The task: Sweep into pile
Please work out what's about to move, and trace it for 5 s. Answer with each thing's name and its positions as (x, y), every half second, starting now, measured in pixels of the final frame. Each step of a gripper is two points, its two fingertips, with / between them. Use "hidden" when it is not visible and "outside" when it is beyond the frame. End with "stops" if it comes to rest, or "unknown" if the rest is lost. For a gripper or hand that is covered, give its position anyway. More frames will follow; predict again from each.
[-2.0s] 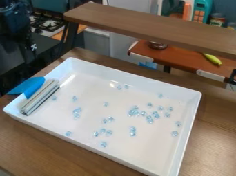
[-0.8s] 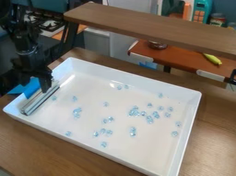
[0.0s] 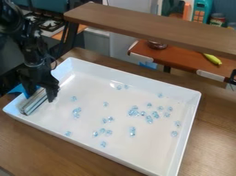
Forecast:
silver metal bar: (40, 97) (41, 99) (46, 104) (61, 111) (84, 119) (112, 128) (145, 135) (112, 99) (84, 80) (98, 88) (112, 96)
light blue beads: (125, 115) (125, 115) (126, 115) (127, 116) (129, 117) (134, 119) stops
black robot gripper: (30, 95)/(51, 102) (33, 97)/(44, 100) (39, 101)/(49, 104) (55, 106)/(65, 110) (77, 113)/(88, 116) (107, 123)/(118, 126) (139, 128)/(150, 132) (104, 94)/(115, 97) (76, 77)/(86, 80) (91, 85)/(100, 88) (106, 91)/(115, 95)

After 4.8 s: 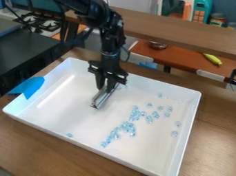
silver metal bar: (106, 93) (120, 99) (132, 107) (143, 113) (135, 108) (88, 96) (68, 103) (70, 115) (86, 119) (103, 121) (121, 123)
light blue beads: (135, 121) (136, 121) (138, 122) (143, 124) (149, 128) (149, 128) (149, 128) (149, 128) (150, 126) (152, 124) (154, 121)
white plastic tray: (109, 114) (109, 114) (109, 114) (109, 114) (109, 114) (109, 114) (109, 114) (109, 114) (109, 112) (109, 109) (110, 107)
black robot gripper: (100, 89)/(109, 93) (115, 95)/(125, 98) (126, 103)/(136, 106) (137, 108)/(147, 112) (128, 101)/(138, 105) (81, 91)/(90, 94) (60, 99)/(69, 103) (63, 111)/(71, 115) (80, 115)/(89, 119) (98, 117)/(108, 120) (115, 119)/(126, 122)

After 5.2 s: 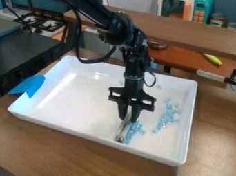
silver metal bar: (128, 124) (155, 130) (145, 112) (106, 92) (111, 89) (125, 91) (135, 92) (139, 92) (143, 92) (97, 86) (56, 86)
light blue beads: (155, 120) (169, 124) (173, 123) stops
black robot gripper: (122, 119)/(133, 122) (149, 126)/(161, 129) (140, 107)/(150, 109) (101, 87)/(111, 90) (105, 85)/(115, 87) (121, 87)/(130, 89) (131, 88)/(140, 90) (134, 88)/(144, 90) (137, 88)/(147, 90) (91, 82)/(101, 84) (50, 82)/(59, 85)

